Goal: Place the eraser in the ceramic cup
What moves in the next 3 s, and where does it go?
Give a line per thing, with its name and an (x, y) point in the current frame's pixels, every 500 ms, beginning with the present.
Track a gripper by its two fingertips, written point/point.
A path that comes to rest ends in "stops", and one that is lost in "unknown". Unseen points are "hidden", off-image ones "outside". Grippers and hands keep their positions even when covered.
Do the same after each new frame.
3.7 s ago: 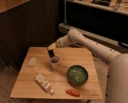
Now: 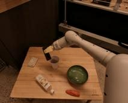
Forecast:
black eraser: (47, 54) (52, 50) (56, 49) (54, 51) (53, 51) (53, 52) (52, 53)
robot's right gripper: (47, 50)/(48, 50) (53, 47)/(53, 47) (56, 47)/(57, 46) (54, 48)/(54, 47) (51, 50)/(54, 48) (50, 52)/(55, 47) (49, 53)/(54, 48)

